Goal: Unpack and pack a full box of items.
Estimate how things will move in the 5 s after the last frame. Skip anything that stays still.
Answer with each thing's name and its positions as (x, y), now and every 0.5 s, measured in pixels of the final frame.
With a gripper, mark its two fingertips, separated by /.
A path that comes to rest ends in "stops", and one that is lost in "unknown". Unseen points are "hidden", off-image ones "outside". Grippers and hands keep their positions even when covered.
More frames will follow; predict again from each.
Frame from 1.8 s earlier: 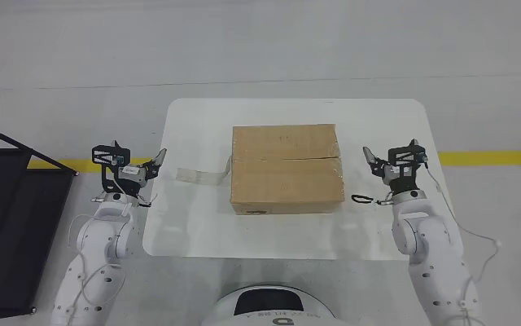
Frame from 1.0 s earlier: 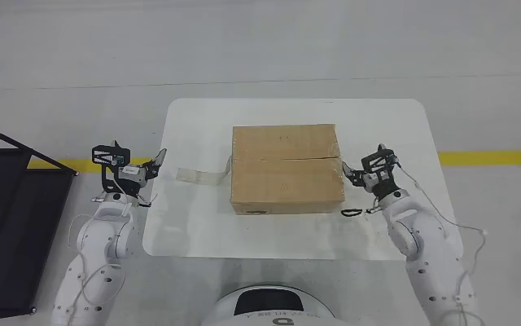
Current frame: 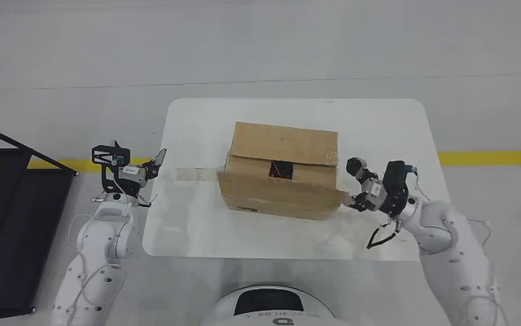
robot's right gripper: (331, 198)/(349, 160) (326, 213)/(340, 166) (325, 221)/(341, 174) (330, 203)/(355, 161) (333, 202)/(359, 160) (336, 198)/(359, 155) (324, 169)/(353, 140) (319, 160)/(353, 136) (318, 138)/(357, 121) (309, 110)/(350, 95) (301, 99)/(342, 86)

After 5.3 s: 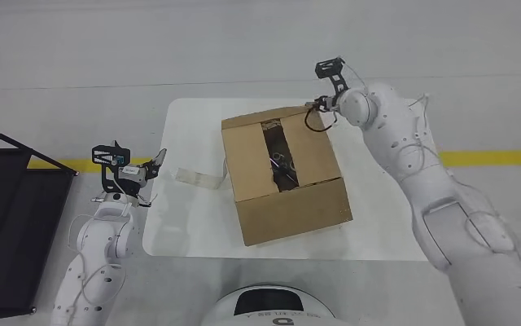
robot's left gripper: (114, 144)/(167, 152) (114, 144)/(167, 152) (114, 144)/(168, 152) (114, 144)/(168, 152) (114, 144)/(167, 152) (114, 144)/(167, 152) (114, 144)/(168, 152) (75, 154)/(129, 148) (117, 144)/(172, 152) (135, 145)/(182, 161) (166, 144)/(207, 164)
robot's right gripper: (305, 107)/(344, 96) (305, 92)/(337, 77) (307, 107)/(334, 88) (277, 158)/(281, 139) (261, 161)/(277, 152) (252, 131)/(252, 152) (219, 150)/(229, 165) (193, 165)/(215, 174) (198, 150)/(221, 162) (234, 94)/(241, 110) (302, 98)/(299, 103)

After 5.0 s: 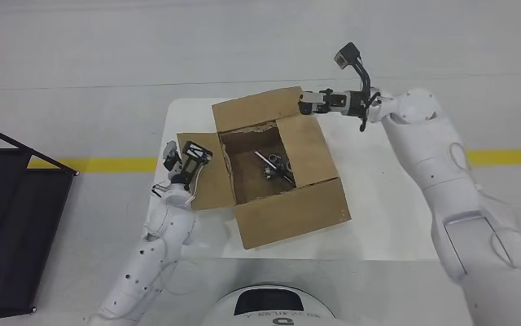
robot's left gripper: (166, 144)/(207, 164) (160, 140)/(203, 156) (52, 148)/(125, 139) (115, 101)/(178, 119) (157, 135)/(198, 155) (175, 134)/(212, 153) (146, 128)/(192, 141) (187, 113)/(233, 139) (191, 114)/(240, 137) (251, 124)/(273, 165) (256, 105)/(288, 142)
robot's right gripper: (302, 98)/(299, 103) (322, 102)/(320, 111) (322, 107)/(320, 114) (332, 101)/(328, 111) (342, 100)/(340, 109) (326, 121)/(334, 132) (317, 142)/(324, 153) (347, 131)/(342, 133) (351, 131)/(343, 132) stops

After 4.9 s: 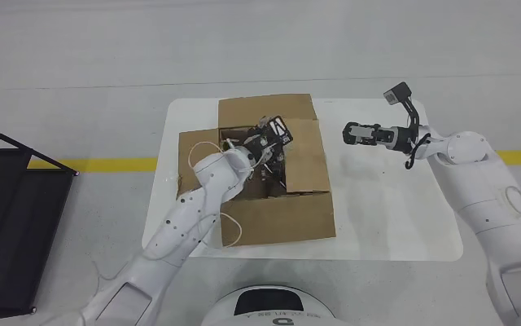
robot's left gripper: (263, 116)/(288, 156) (280, 96)/(313, 138) (317, 100)/(342, 145) (293, 83)/(327, 122) (198, 108)/(247, 137) (159, 119)/(215, 137) (126, 127)/(182, 136) stops
robot's right gripper: (351, 131)/(343, 132) (360, 127)/(348, 127) (396, 154)/(377, 138) (362, 161)/(359, 157) (342, 140)/(355, 152) (325, 137)/(341, 141) (291, 142)/(320, 140) (291, 142)/(320, 141) (259, 153)/(299, 147) (264, 169)/(305, 157) (270, 176)/(289, 168)

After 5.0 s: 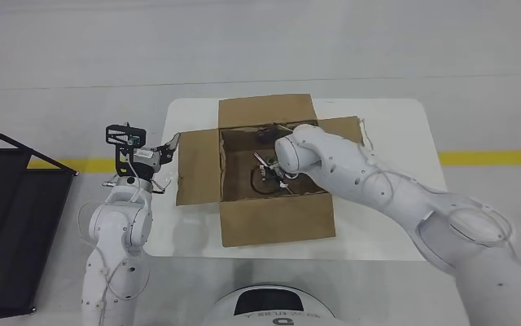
long metal rod: (274, 174) (273, 171) (271, 168) (273, 161) (291, 142) (338, 131) (414, 147) (428, 163) (399, 172) (386, 173) (385, 174)
robot's right gripper: (270, 176)/(289, 168) (263, 182)/(283, 173) (269, 178)/(275, 175) (266, 162)/(270, 161) (292, 136)/(296, 136) (314, 128)/(318, 129) (406, 129)/(409, 131) (425, 172)/(429, 174) (395, 163)/(399, 164) (386, 165)/(389, 166) (383, 166)/(392, 169)

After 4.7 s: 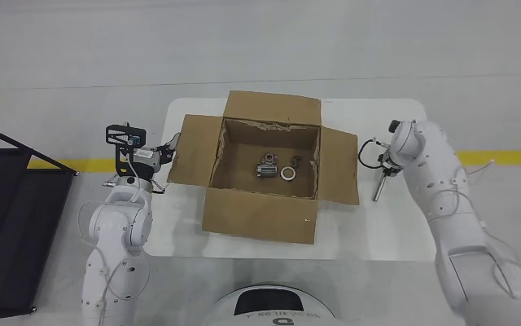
short cylindrical metal fitting: (267, 170) (267, 170) (267, 170) (267, 170) (267, 170) (267, 170) (267, 170) (266, 167) (265, 161) (259, 145) (265, 147)
robot's right gripper: (385, 166)/(388, 167) (380, 155)/(401, 163) (372, 129)/(404, 142) (342, 127)/(388, 129) (274, 143)/(319, 118) (255, 171)/(287, 142) (254, 175)/(282, 149) (260, 180)/(281, 156) (267, 168)/(275, 158) (257, 152)/(264, 141) (266, 162)/(275, 148)

